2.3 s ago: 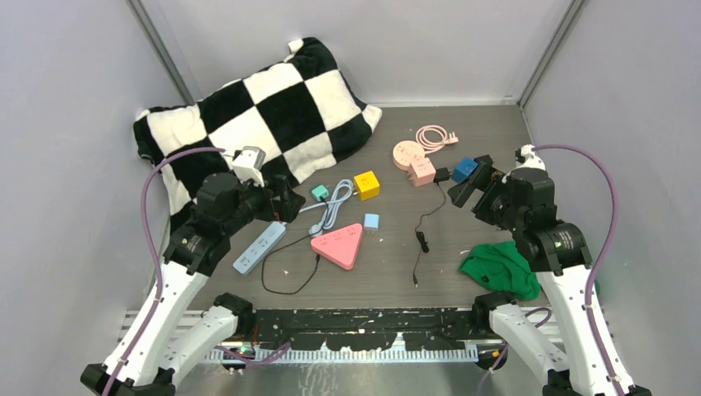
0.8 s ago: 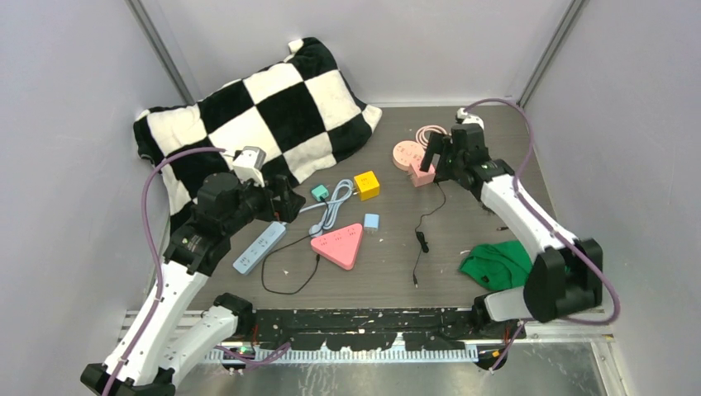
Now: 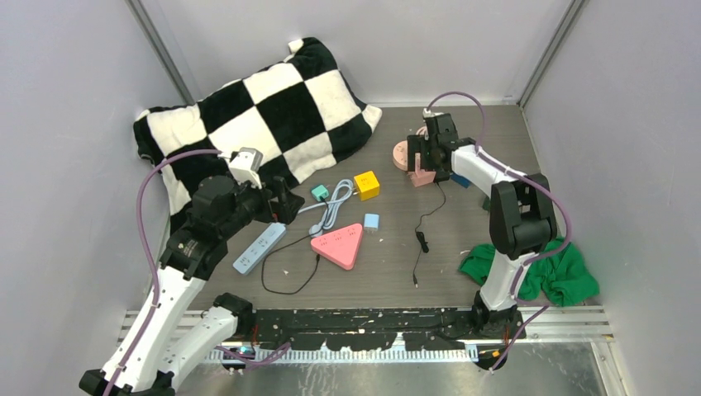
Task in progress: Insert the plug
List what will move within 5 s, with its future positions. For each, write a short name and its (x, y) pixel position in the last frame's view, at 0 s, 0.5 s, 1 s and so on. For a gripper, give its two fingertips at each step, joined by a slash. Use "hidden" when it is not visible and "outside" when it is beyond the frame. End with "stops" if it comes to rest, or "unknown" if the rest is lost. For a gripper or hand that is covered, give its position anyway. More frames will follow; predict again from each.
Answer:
pink cube plug adapter: (422, 172) (407, 174) (393, 174) (380, 176) (369, 183) (369, 186) (372, 190) (372, 194) (370, 200) (373, 198) (378, 186)
robot's left gripper: (271, 192)/(302, 197) (271, 191)/(302, 197) (274, 192)/(304, 198) (305, 185)/(326, 207) (341, 181)/(354, 217) (357, 182)/(369, 215) (352, 182)/(363, 220) (353, 183)/(362, 220) (357, 192)/(362, 215) (363, 195)/(372, 217) (370, 179)/(378, 205)
robot's right gripper: (412, 168)/(439, 167) (413, 173)/(433, 171) (392, 175)/(413, 170) (384, 175)/(402, 180) (367, 182)/(383, 189) (369, 186)/(385, 194) (372, 191)/(388, 196) (368, 196)/(382, 200) (367, 200)/(381, 204) (380, 187)/(392, 191) (383, 161)/(379, 179)

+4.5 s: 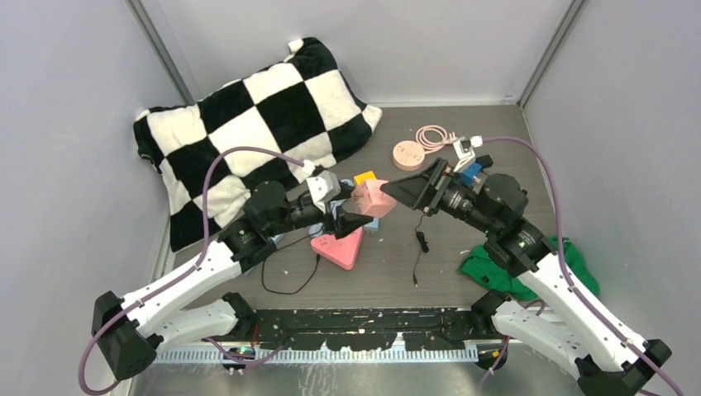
pink cube plug adapter: (373, 198) (379, 185) (380, 186) (381, 188) (395, 179) (413, 164) (428, 166) (426, 156) (421, 148) stops
robot's left gripper: (363, 193)/(372, 216) (370, 179)/(378, 205) (374, 176)/(381, 202) (374, 179)/(382, 204) (338, 177)/(358, 211) (290, 186)/(323, 204) (271, 202)/(304, 220) stops
robot's right gripper: (382, 186)/(393, 190) (383, 161)/(378, 178) (389, 163)/(375, 180) (390, 176)/(378, 188) (396, 174)/(393, 186) (414, 153)/(431, 166) (427, 155)/(447, 167) (427, 144)/(445, 157) (418, 140)/(435, 152) stops

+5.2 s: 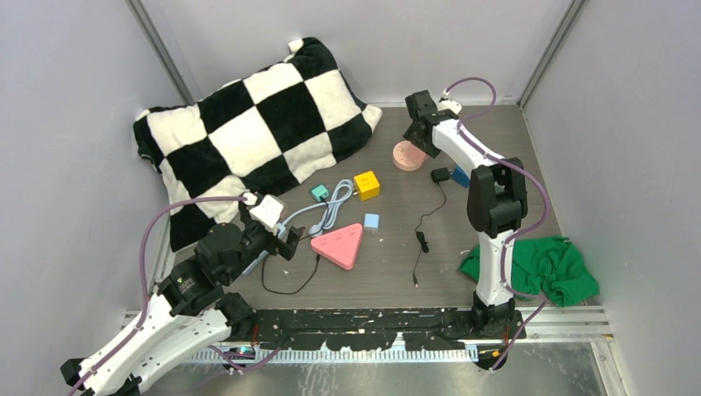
pink cube plug adapter: (419, 147) (419, 147) (420, 146) hidden hidden hidden hidden hidden hidden (414, 171) (417, 178)
round pink power socket: (409, 155) (409, 155) (409, 154) (410, 154) (410, 154) (409, 155) (409, 155) (408, 155) (407, 163) (404, 177) (405, 185)
robot's right gripper: (416, 141)/(432, 152) (417, 141)/(433, 152) (419, 138)/(435, 149) (421, 138)/(436, 150) (420, 139)/(436, 151) (416, 141)/(433, 151) (414, 142)/(431, 152) (413, 148)/(429, 157) (410, 155)/(429, 162) (407, 169)/(426, 173) (404, 177)/(435, 182)

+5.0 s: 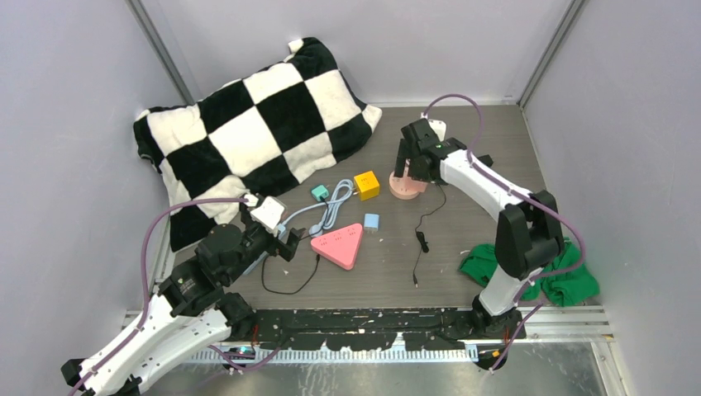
small light blue plug: (371, 222) (371, 222) (371, 222) (369, 221) (362, 218) (342, 215) (329, 217) (330, 220) (333, 233) (337, 249) (340, 258)
robot's left gripper: (275, 205)/(305, 227) (273, 204)/(304, 226) (273, 204)/(304, 226) (273, 204)/(304, 226) (281, 207)/(311, 221) (301, 223)/(326, 229) (319, 223)/(338, 227) (337, 230)/(342, 232) (332, 239)/(333, 240) (342, 264)/(343, 266) (343, 267)/(343, 269)
robot's right gripper: (403, 175)/(435, 180) (374, 189)/(401, 193) (362, 213)/(386, 216) (365, 216)/(382, 219) (357, 207)/(372, 211) (332, 208)/(345, 215) (320, 207)/(331, 215) (329, 210)/(340, 214) (341, 225)/(357, 218) (343, 247)/(348, 237) (344, 255)/(346, 245)

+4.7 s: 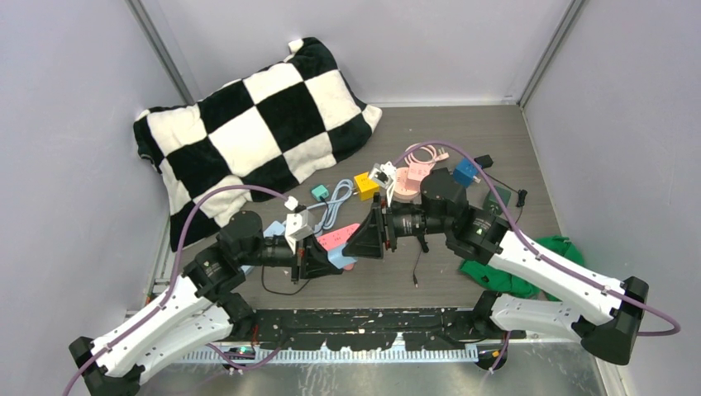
small light blue plug: (341, 257) (340, 258) (365, 228) (390, 197) (393, 190) (396, 184) (399, 178) stops
robot's left gripper: (343, 267)/(343, 268) (343, 269)/(343, 271) (320, 228)/(335, 261) (289, 212)/(316, 239) (286, 212)/(313, 238) (285, 213)/(312, 239) (280, 213)/(308, 238) stops
robot's right gripper: (343, 250)/(347, 241) (344, 254)/(345, 249) (365, 226)/(370, 222) (392, 193)/(401, 193) (408, 173)/(417, 176) (400, 163)/(409, 166) (398, 172)/(406, 175) stops

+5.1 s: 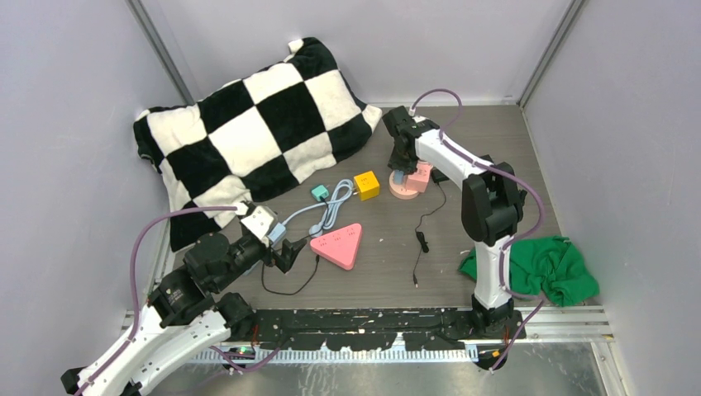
robot's left gripper: (279, 213)/(307, 238) (278, 213)/(306, 239) (278, 213)/(306, 239) (278, 214)/(306, 239) (278, 214)/(306, 239) (278, 214)/(307, 238) (281, 214)/(310, 237) (286, 202)/(316, 225) (269, 207)/(301, 227) stops
robot's right gripper: (397, 171)/(404, 173) (391, 162)/(407, 168) (397, 162)/(401, 164) (399, 170)/(402, 171) (398, 174)/(399, 175) (399, 170)/(400, 171) (396, 168)/(416, 175) (424, 173)/(456, 184) (412, 201)/(433, 208) (404, 187)/(424, 194) (442, 176)/(458, 183)

